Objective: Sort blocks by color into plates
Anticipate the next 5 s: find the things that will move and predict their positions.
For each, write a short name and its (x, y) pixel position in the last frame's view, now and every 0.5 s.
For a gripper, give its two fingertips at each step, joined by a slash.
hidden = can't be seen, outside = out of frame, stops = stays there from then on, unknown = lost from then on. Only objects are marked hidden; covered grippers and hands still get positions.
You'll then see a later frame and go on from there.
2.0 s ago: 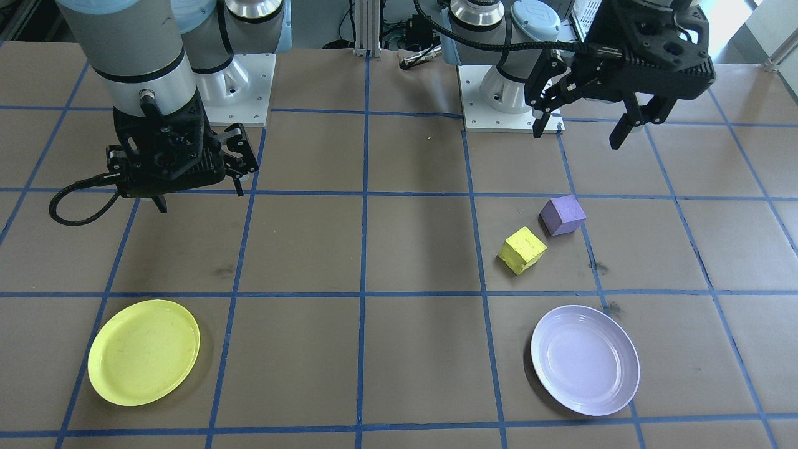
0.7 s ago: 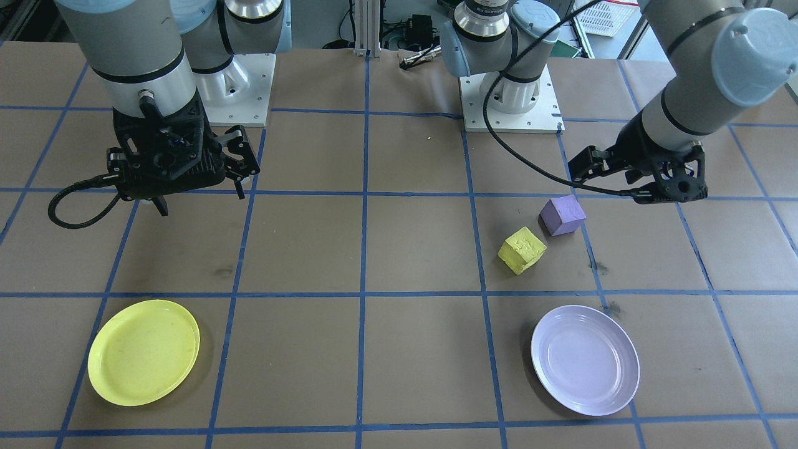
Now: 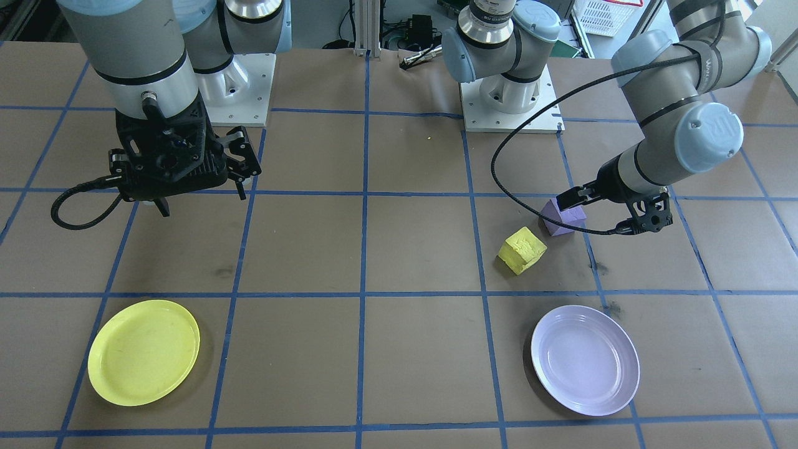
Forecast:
purple block: (564, 215) (564, 215) (564, 215) (564, 215) (564, 215) (568, 215) (594, 218) (596, 264) (595, 315) (595, 358) (596, 368)
robot's left gripper: (603, 195)/(563, 207) (597, 201)/(558, 210) (589, 209)/(551, 217) (584, 206)/(547, 213) (574, 211)/(556, 214) (567, 214)/(567, 214) (590, 214)/(590, 214) (631, 268)/(631, 268) (608, 340)/(608, 340) (600, 355)/(594, 354) (628, 370)/(581, 367)

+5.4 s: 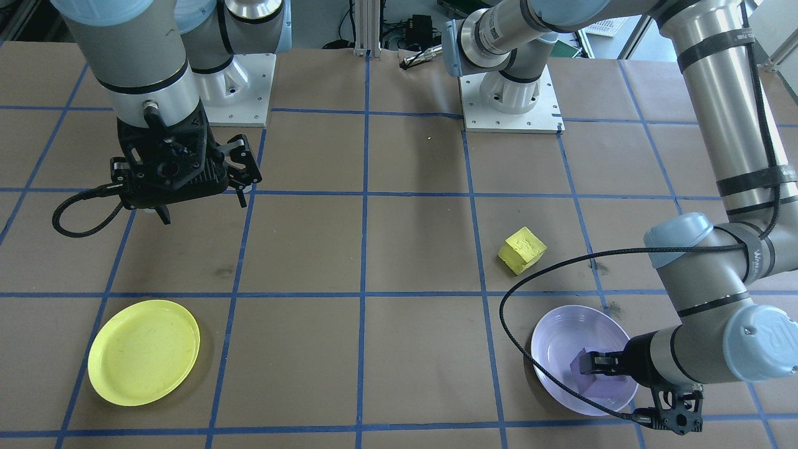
yellow block: (522, 249) (522, 249) (522, 249) (522, 249) (522, 249) (522, 247) (520, 242) (519, 237) (511, 234) (500, 231) (489, 228)
robot's left gripper: (625, 369)/(579, 367) (606, 340)/(558, 339) (590, 276)/(552, 284) (582, 254)/(549, 274) (559, 255)/(529, 276) (549, 255)/(520, 275) (544, 248)/(514, 267) (545, 238)/(515, 256) (540, 234)/(515, 250) (523, 241)/(523, 241) (495, 237)/(495, 237)

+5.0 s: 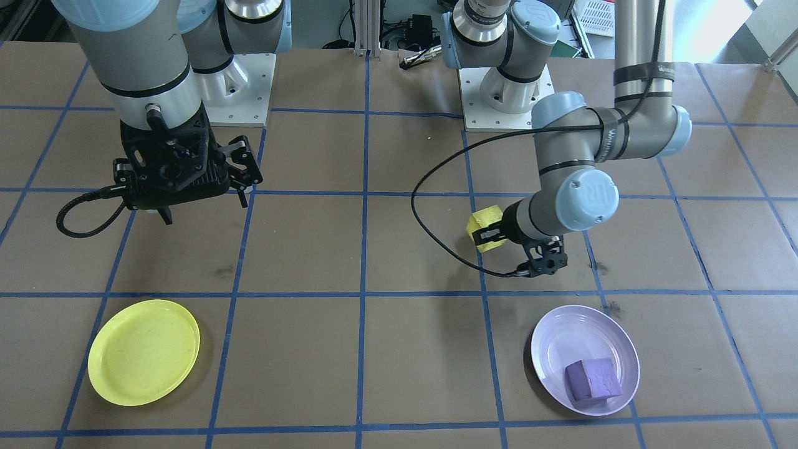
yellow block: (489, 228) (424, 232) (360, 237) (299, 241) (296, 248) (292, 254) (289, 259) stops
robot's left gripper: (494, 237)/(494, 237) (408, 229)/(408, 229) (342, 228)/(342, 228) (299, 246)/(299, 246) (308, 251)/(279, 249) (312, 257)/(266, 259) (307, 258)/(259, 259) (315, 260)/(267, 251) (367, 260)/(321, 246) (465, 255)/(416, 246) (550, 177)/(486, 172)
robot's right gripper: (242, 204)/(172, 219) (241, 204)/(172, 219) (241, 204)/(171, 219) (241, 204)/(171, 219) (239, 203)/(170, 219) (238, 203)/(168, 218) (239, 203)/(169, 219) (236, 206)/(166, 221) (229, 207)/(159, 221) (245, 210)/(183, 224) (284, 216)/(232, 233)

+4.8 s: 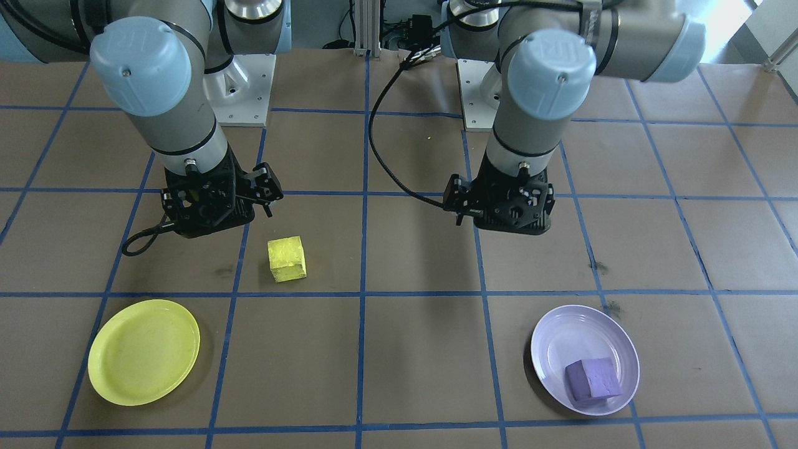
yellow block: (287, 258) (287, 258) (287, 259) (287, 260) (287, 261) (243, 288) (192, 321) (148, 350) (144, 358) (141, 365) (141, 365)
robot's left gripper: (516, 228)/(460, 222) (572, 132)/(501, 127) (624, 99)/(550, 97) (637, 84)/(562, 83) stops
robot's right gripper: (267, 214)/(210, 229) (291, 224)/(243, 240) (299, 243)/(255, 257) (304, 248)/(262, 262) (288, 260)/(288, 260) (271, 268)/(271, 268) (176, 302)/(176, 302) (158, 343)/(151, 346) (170, 343)/(115, 365) (160, 331)/(102, 353) (159, 237)/(93, 248)

